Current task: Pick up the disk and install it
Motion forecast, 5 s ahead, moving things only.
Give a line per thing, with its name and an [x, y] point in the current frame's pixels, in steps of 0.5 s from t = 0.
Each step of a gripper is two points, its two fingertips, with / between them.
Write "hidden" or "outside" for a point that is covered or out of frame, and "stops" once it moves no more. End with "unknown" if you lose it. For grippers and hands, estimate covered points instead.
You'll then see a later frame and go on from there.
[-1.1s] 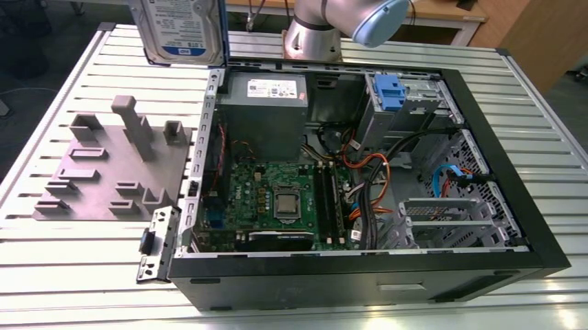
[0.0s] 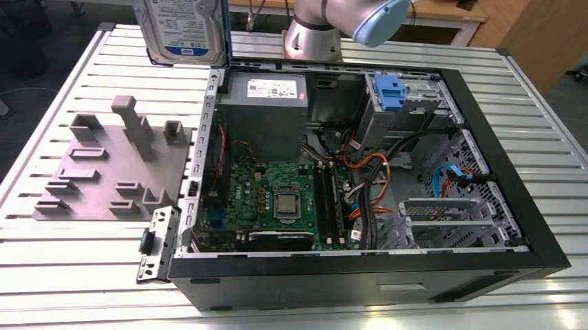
hard disk in blue caddy: [182, 9] [183, 9] [185, 9] [186, 9] [188, 9] [190, 9] [192, 9] [194, 9] stops

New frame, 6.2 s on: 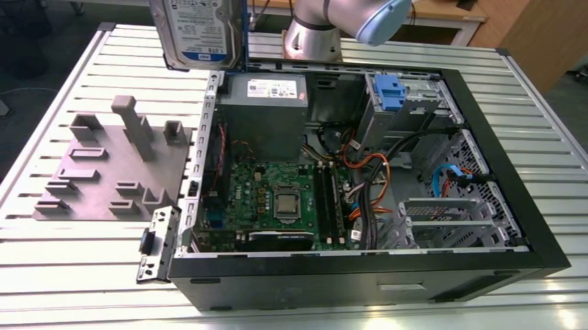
hard disk in blue caddy: [198, 12] [202, 13] [210, 13] [216, 13] [220, 13] [220, 13] [220, 14] [222, 14] [225, 14] stops

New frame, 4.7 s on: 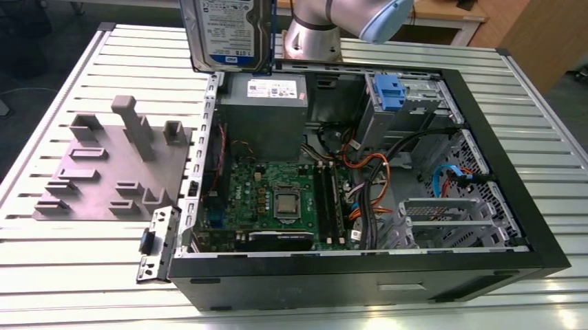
hard disk in blue caddy: [228, 15] [228, 15] [229, 15] [230, 17] [231, 18] [238, 18] [243, 19] [243, 20] [244, 21] stops
gripper: outside outside outside outside outside outside outside outside outside/[213, 1] outside/[212, 4] outside/[211, 7]

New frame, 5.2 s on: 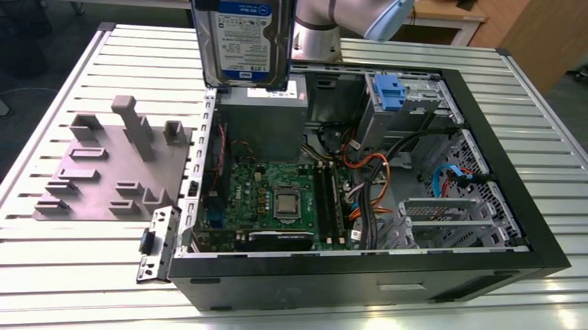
hard disk in blue caddy: [244, 26] [244, 26] [245, 26] [247, 26] [249, 26] [250, 27] [250, 27] [250, 29] [250, 31] [259, 33] [273, 35]
gripper: outside/[211, 8] outside/[211, 8] outside/[212, 9] outside/[216, 9] outside/[217, 9] outside/[217, 9] outside/[218, 9] outside/[217, 11] [220, 1]/[217, 15] [225, 2]/[222, 16] [243, 4]/[241, 18]

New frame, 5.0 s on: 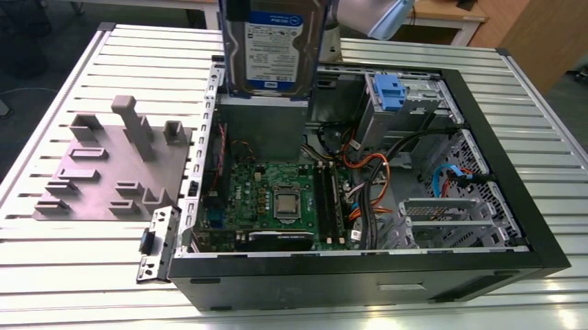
hard disk in blue caddy: [273, 35] [288, 37] [296, 43] [301, 50] [318, 54] [334, 57] [340, 58] stops
gripper: [243, 4]/[241, 18] [262, 7]/[261, 21] [265, 13]/[264, 27] [269, 20]/[269, 35] [287, 24]/[287, 39] [305, 27]/[306, 43] [310, 28]/[312, 44] stops

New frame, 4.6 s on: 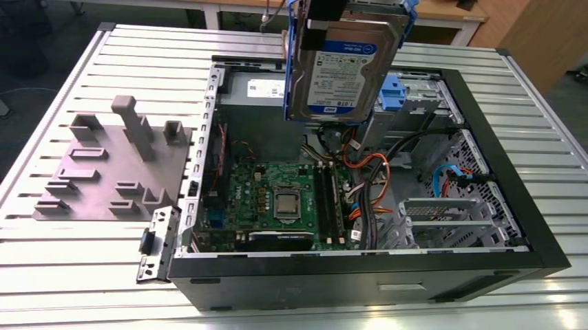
hard disk in blue caddy: [343, 61] [343, 61] [343, 62] [343, 62] [343, 64] [343, 66] [344, 69] [345, 73] [346, 75] stops
gripper: [312, 30]/[313, 46] [312, 31]/[313, 47] [312, 31]/[313, 47] [312, 32]/[313, 48] [312, 32]/[313, 48] [312, 33]/[314, 49] [313, 38]/[314, 54] [313, 42]/[315, 59] stops

